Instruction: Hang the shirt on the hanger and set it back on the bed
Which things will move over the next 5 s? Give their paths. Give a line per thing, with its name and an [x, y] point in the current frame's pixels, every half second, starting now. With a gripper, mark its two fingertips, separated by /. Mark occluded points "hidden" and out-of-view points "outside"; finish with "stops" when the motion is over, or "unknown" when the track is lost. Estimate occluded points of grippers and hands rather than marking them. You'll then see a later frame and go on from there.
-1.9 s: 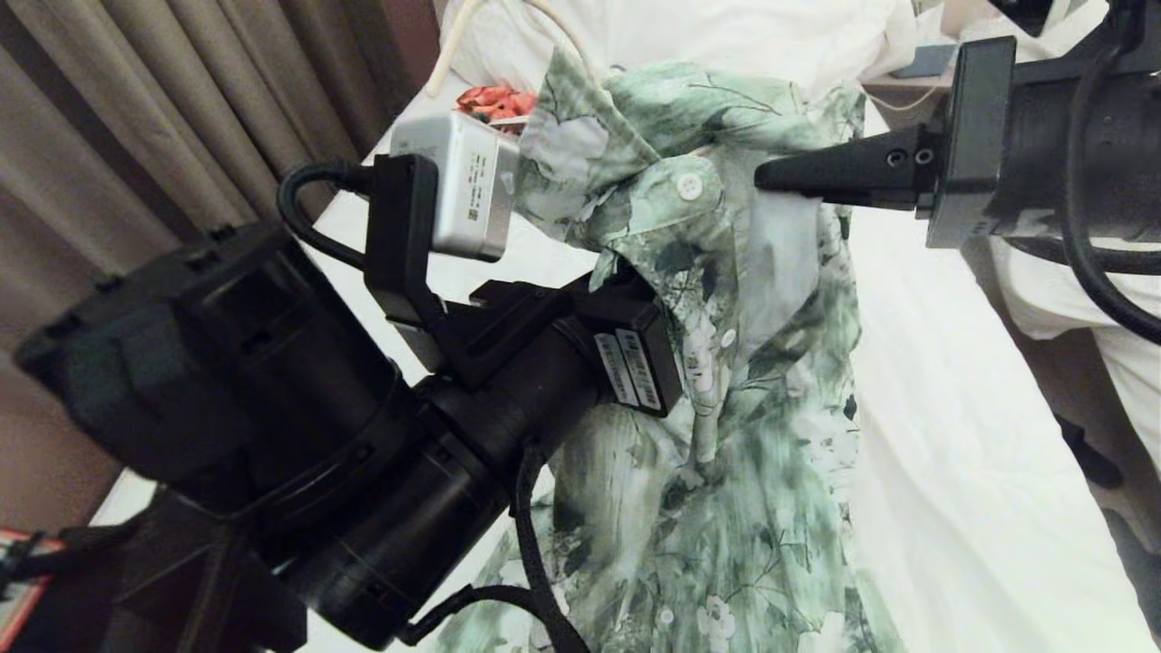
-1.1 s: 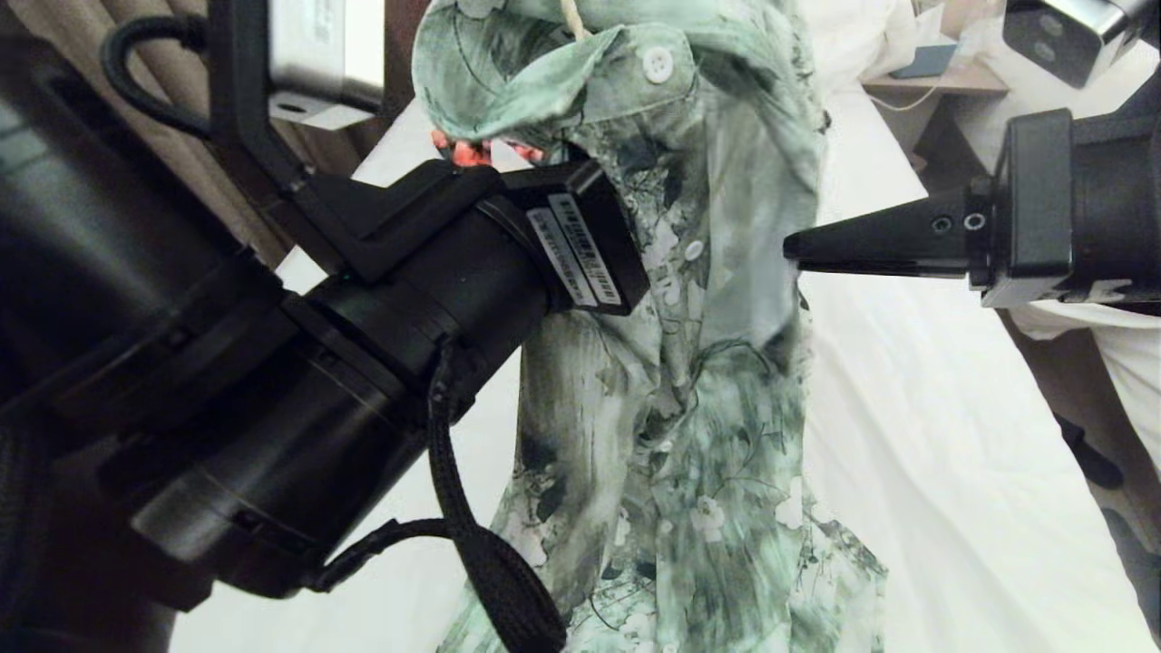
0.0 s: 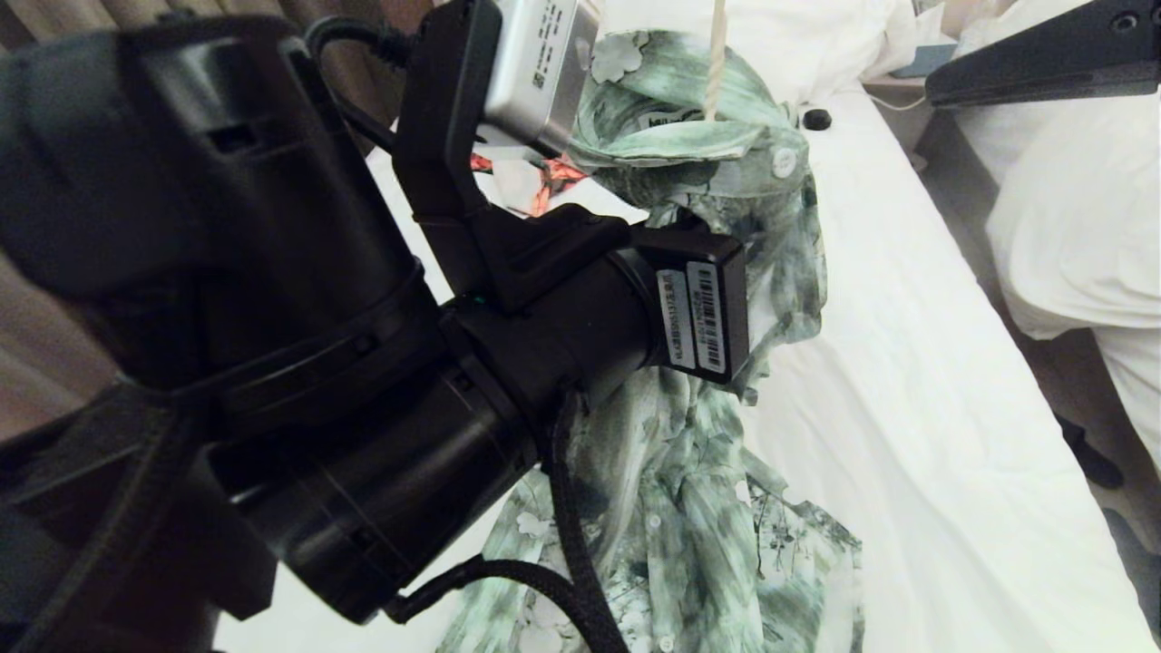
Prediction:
green floral shirt: [660, 359] [688, 366] [700, 366] [711, 366] [740, 366] [749, 366] [735, 358] [721, 356] [710, 359] [714, 367] [722, 379]
thin cream hanger: [693, 160] [749, 177] [785, 181] [806, 179] [829, 178] [832, 166] [841, 126] [847, 108] [843, 117] [844, 135] [855, 147]
robot's left gripper: [713, 212]/[723, 213] [767, 233]/[778, 235] [803, 241]/[813, 243] [820, 237]/[831, 239] [845, 262]/[857, 265] [833, 254]/[875, 263] [761, 230]/[918, 259] [667, 198]/[875, 226] [536, 246]/[658, 274] [425, 322]/[427, 323] [406, 336]/[408, 336]
robot's right gripper: [926, 71]/[927, 72] [895, 52]/[933, 92] [861, 26]/[914, 70] [818, 62]/[852, 77] [799, 58]/[801, 58] [798, 49]/[799, 50] outside outside [786, 5]/[788, 5] [797, 41]/[799, 41] [810, 58]/[812, 58]

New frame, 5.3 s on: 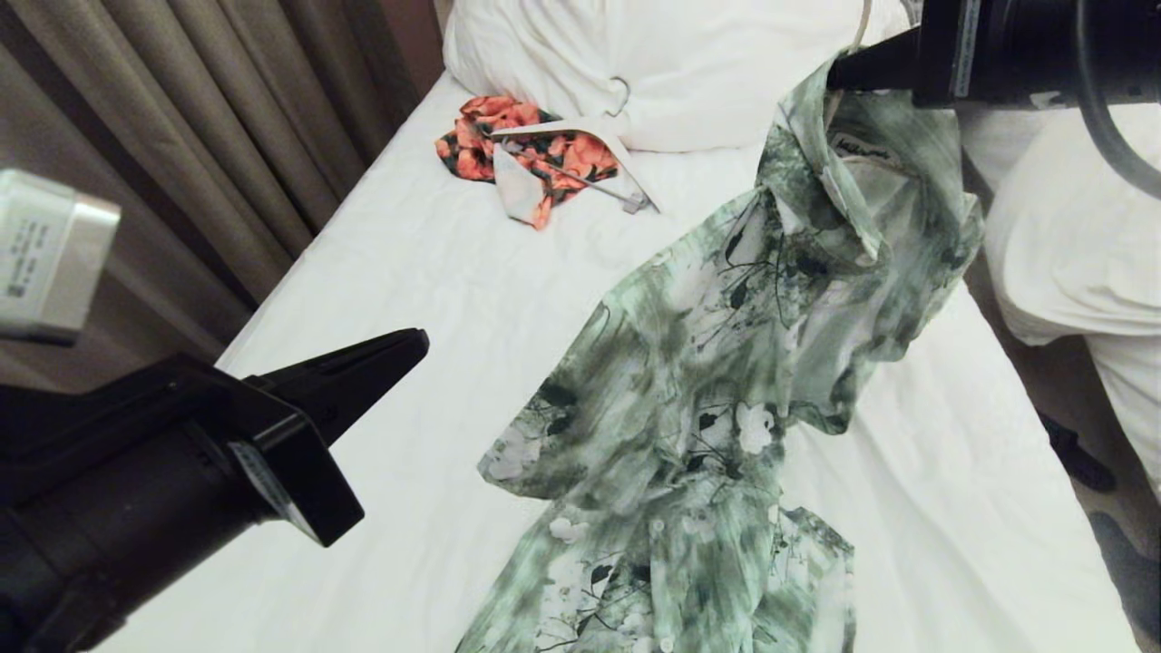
green floral shirt: [722, 381] [736, 333] [755, 300] [766, 276] [767, 267] [776, 268] [789, 275] stops
thin cream hanger: [858, 151] [873, 108] [892, 71] [902, 53] [903, 54] [905, 75] [910, 86] [911, 88] stops
robot's left gripper: [413, 340]/[415, 341] [426, 354]/[428, 355] [434, 370]/[436, 371] [453, 375]/[455, 376] [468, 376]/[470, 377] [531, 339]/[533, 340] [554, 288]/[556, 288] [582, 272]/[584, 273] [552, 268]/[595, 277] [528, 283]/[611, 306] [532, 269]/[626, 295]
robot's right gripper: [815, 64]/[817, 64] outside outside outside outside outside outside outside outside stops

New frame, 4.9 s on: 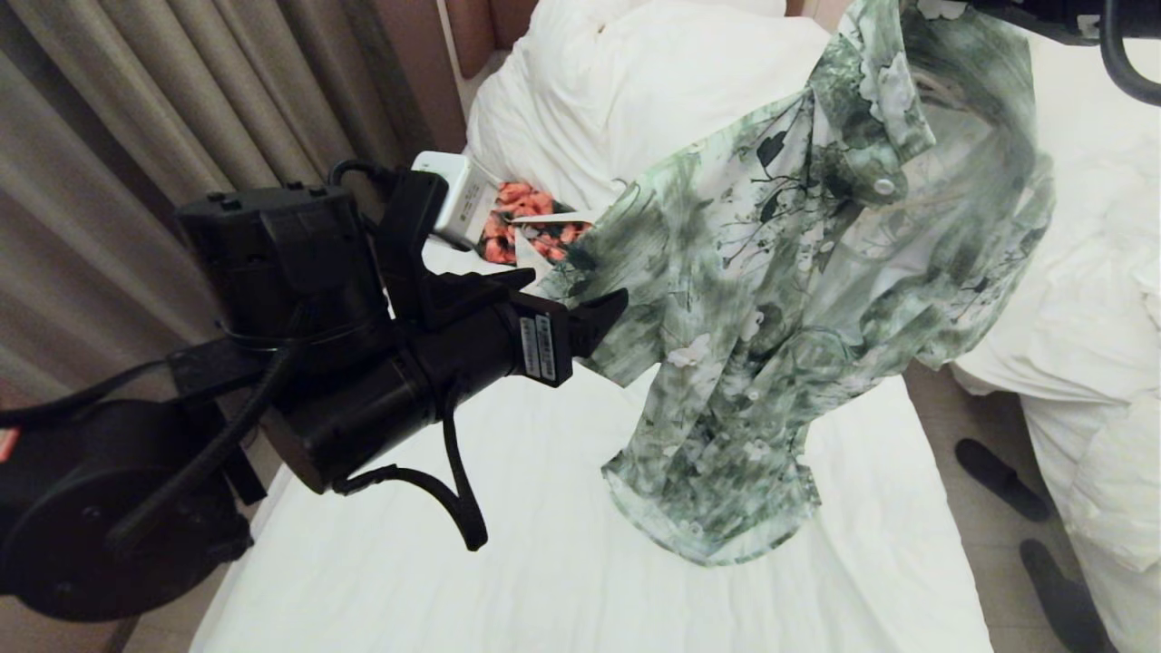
green floral shirt: [795, 279] [797, 279] [801, 279] [797, 282] [794, 285] [792, 287] [791, 289] [788, 291] [775, 305] [763, 307] [753, 310]
thin cream hanger: [914, 96] [914, 96] [914, 96] [907, 102] [894, 110] [884, 114] [880, 116] [875, 123] [851, 144] [829, 150] [809, 156]
robot's left gripper: [531, 274]/[624, 299] [552, 268]/[616, 285] [584, 284]/[585, 285] [555, 288]/[556, 288] [541, 299]/[542, 299] [533, 312]/[534, 312] [514, 302]/[545, 309] [448, 305]/[521, 322] [506, 292]/[507, 293] [725, 273]/[728, 274] [820, 291]/[823, 292]
robot's right gripper: outside outside outside outside outside outside outside outside [844, 19]/[846, 20] [815, 35]/[817, 35] [805, 43]/[806, 44]

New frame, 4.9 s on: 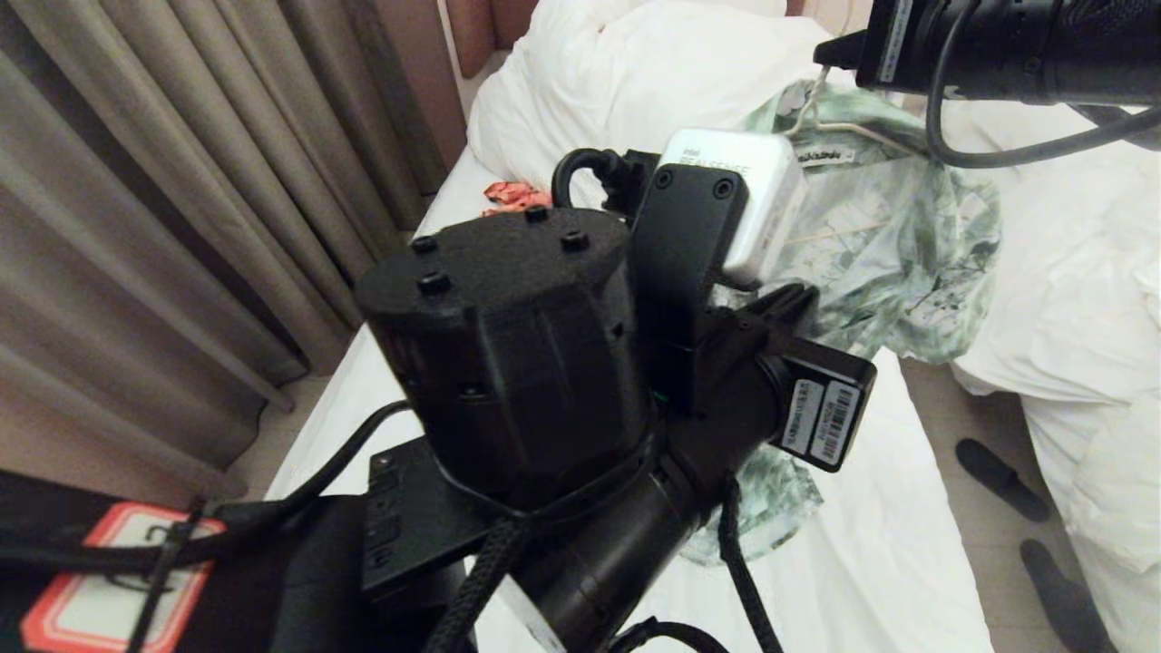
green floral shirt: [755, 308] [749, 314] [750, 316] [761, 316] [774, 316] [782, 315] [787, 307] [791, 298] [790, 284] [787, 261] [787, 242]
thin cream hanger: [813, 154] [798, 162] [801, 169] [807, 174] [814, 179] [820, 177] [828, 161] [833, 146] [840, 116] [848, 64] [853, 42]
robot's left gripper: [804, 295]/[807, 296] [848, 283]/[851, 284] [849, 244]/[852, 245] [789, 181]/[791, 181] [745, 162]/[747, 163] [722, 132]/[724, 132] [696, 172]/[698, 172] [684, 190]/[686, 190] [579, 292]/[581, 293] [433, 419]/[434, 419] [419, 506]/[421, 506]
robot's right gripper: [808, 42]/[809, 42] [788, 50]/[789, 50] [786, 61]/[788, 61] [794, 74]/[795, 74] [808, 62]/[810, 63] [813, 66]/[815, 66] [824, 45]/[826, 46] [830, 29]/[832, 29] outside outside outside

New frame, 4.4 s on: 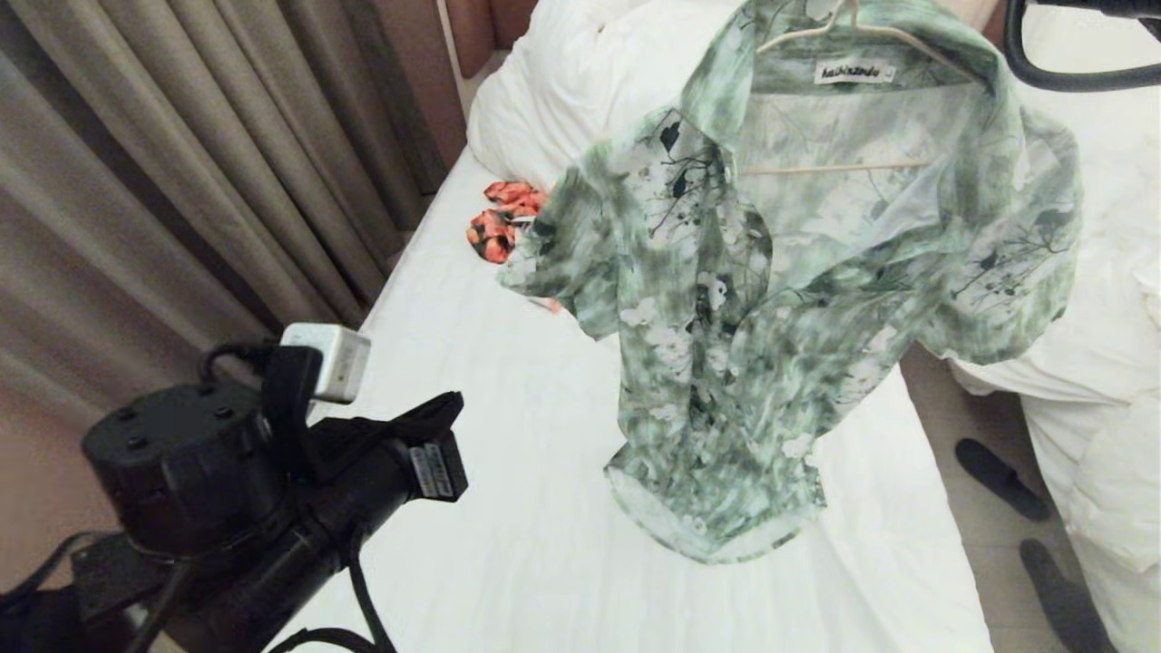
green floral shirt: [787, 265] [787, 245] [787, 226] [787, 213] [783, 224] [780, 235] [767, 256] [752, 273] stops
thin cream hanger: [847, 69] [852, 46] [856, 24] [858, 9] [846, 28] [835, 48] [798, 93] [769, 121] [766, 125] stops
robot's left gripper: [453, 401]/[455, 401] [417, 500]/[419, 500] [423, 515]/[425, 515] [429, 526]/[430, 526] [434, 530]/[435, 530] [460, 422]/[461, 423] [547, 306]/[549, 307] [588, 219]/[642, 219] [597, 199]/[694, 196] [607, 167]/[718, 156] [645, 162]/[693, 158]
robot's right gripper: outside outside outside outside outside outside outside [751, 10]/[753, 11] stops

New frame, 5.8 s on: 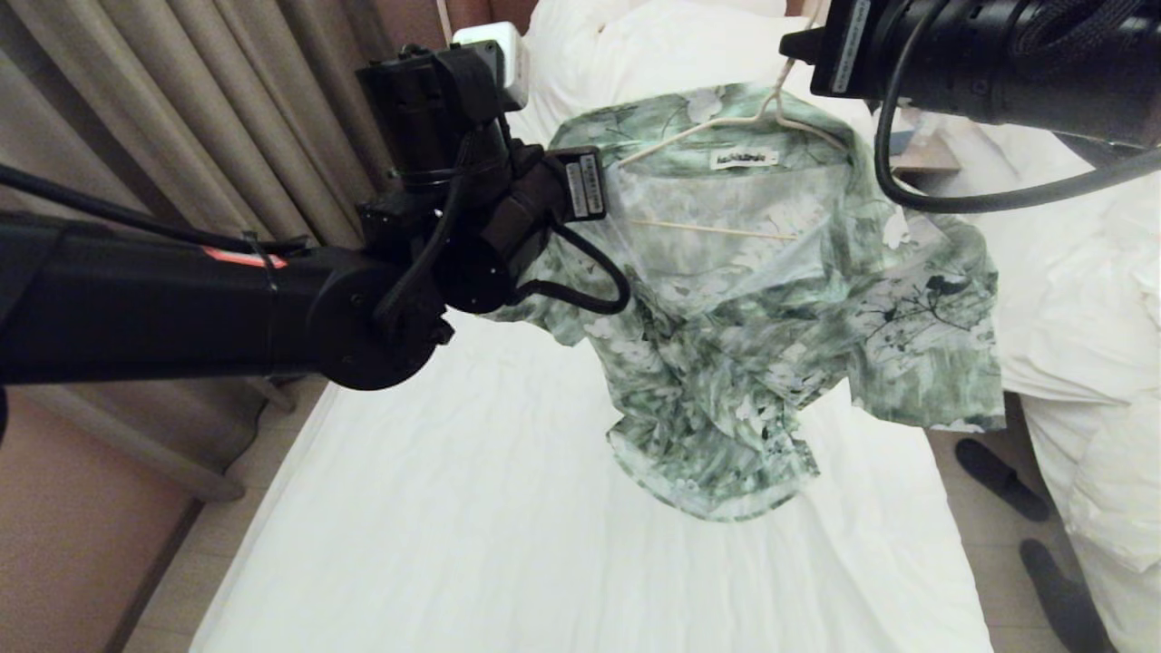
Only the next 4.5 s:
green floral shirt: [744, 285] [751, 292] [757, 298] [756, 319] [737, 369] [717, 419] [707, 429] [689, 431] [680, 434] [676, 434]
thin cream hanger: [766, 145] [767, 145] [768, 145] [771, 146] [775, 149] [779, 151] [792, 168] [795, 189] [776, 270] [748, 381]
robot's left gripper: [563, 159]/[565, 159] [525, 220]/[527, 220] [571, 249]/[573, 249] [656, 261]/[658, 262] [669, 293]/[671, 293] [654, 303]/[657, 303] [595, 310]/[600, 311] [521, 321]/[568, 329] [499, 368]/[500, 368] [399, 380]/[400, 380]
robot's right gripper: [776, 32]/[778, 32] [795, 21]/[797, 21] [785, 12]/[787, 13] [751, 39]/[753, 39] [755, 45]/[757, 45] [767, 50]/[769, 50] [782, 76]/[784, 76] [785, 81]/[787, 81] [774, 158]/[776, 158] [730, 290]/[731, 291]

